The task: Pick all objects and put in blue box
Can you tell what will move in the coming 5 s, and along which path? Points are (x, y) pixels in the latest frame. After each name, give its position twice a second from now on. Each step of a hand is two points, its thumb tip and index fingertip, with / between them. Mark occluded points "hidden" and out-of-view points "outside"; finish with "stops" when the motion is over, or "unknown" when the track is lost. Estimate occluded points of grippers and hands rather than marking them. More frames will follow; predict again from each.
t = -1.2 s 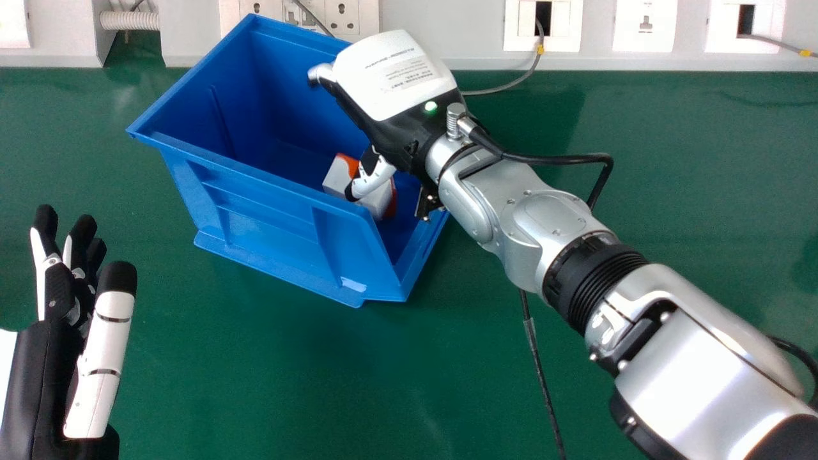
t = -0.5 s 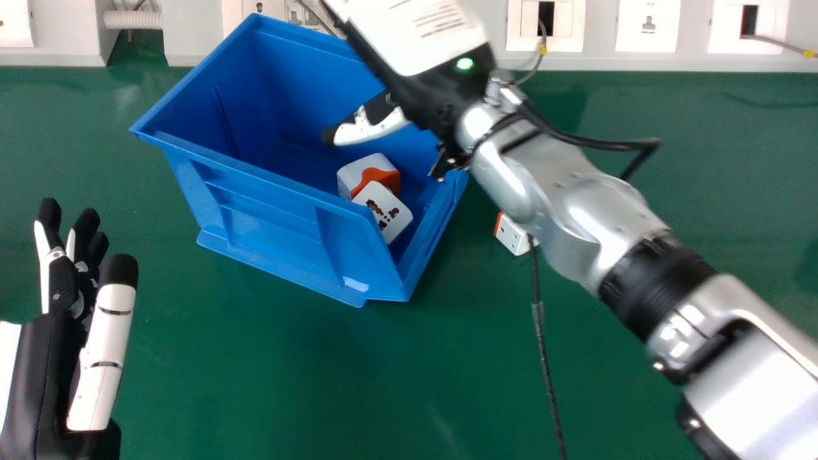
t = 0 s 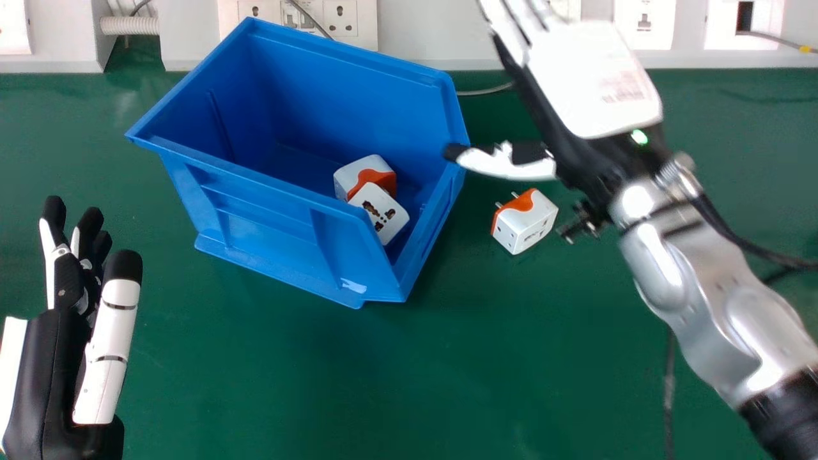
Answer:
left robot hand: (127, 257)/(55, 201) (123, 257)/(52, 200) (120, 257)/(48, 200) (116, 257)/(45, 199) (115, 254)/(42, 197) (115, 253)/(41, 195) (115, 256)/(43, 198) (101, 261)/(29, 203) (90, 260)/(18, 201) (86, 258)/(18, 198) (90, 255)/(22, 195)
right robot hand: (449, 152)/(474, 0) (460, 186)/(496, 52) (471, 220)/(518, 104) (482, 254)/(539, 156) (491, 264)/(541, 175) (495, 267)/(538, 184) (481, 259)/(523, 178) (483, 259)/(516, 189) (492, 255)/(507, 189) (496, 253)/(503, 189) (496, 241)/(506, 181)

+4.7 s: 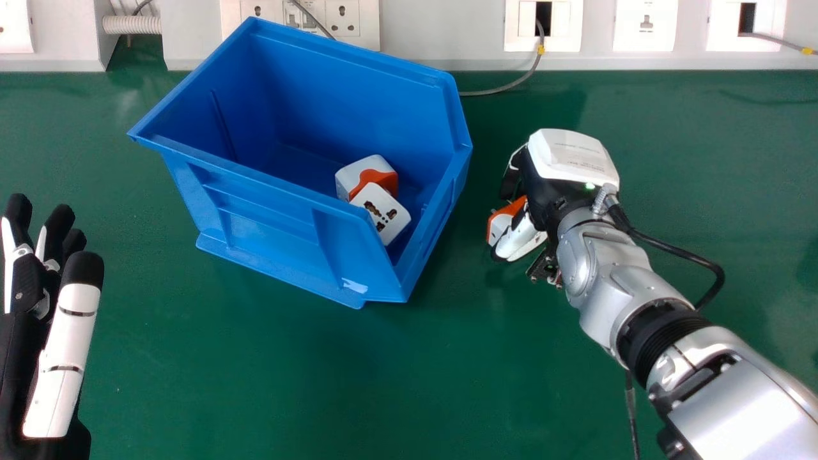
white and orange plug adapter: (518, 221) (519, 204) (519, 164) (484, 138) (421, 147) (359, 157) (344, 144) (342, 127) (334, 117) (307, 139) (280, 161)
left robot hand: (86, 258)/(19, 198) (93, 253)/(23, 193) (104, 254)/(31, 193) (108, 255)/(32, 197) (108, 261)/(33, 202) (109, 266)/(33, 208) (110, 263)/(34, 206) (111, 258)/(35, 201) (113, 254)/(37, 197) (118, 254)/(42, 196) (123, 253)/(48, 196)
right robot hand: (496, 254)/(504, 190) (496, 233)/(508, 175) (495, 200)/(509, 133) (460, 181)/(469, 103) (403, 189)/(402, 113) (346, 197)/(334, 122) (334, 185)/(318, 107) (332, 170)/(315, 87) (339, 156)/(328, 65) (378, 151)/(400, 40) (417, 145)/(472, 15)

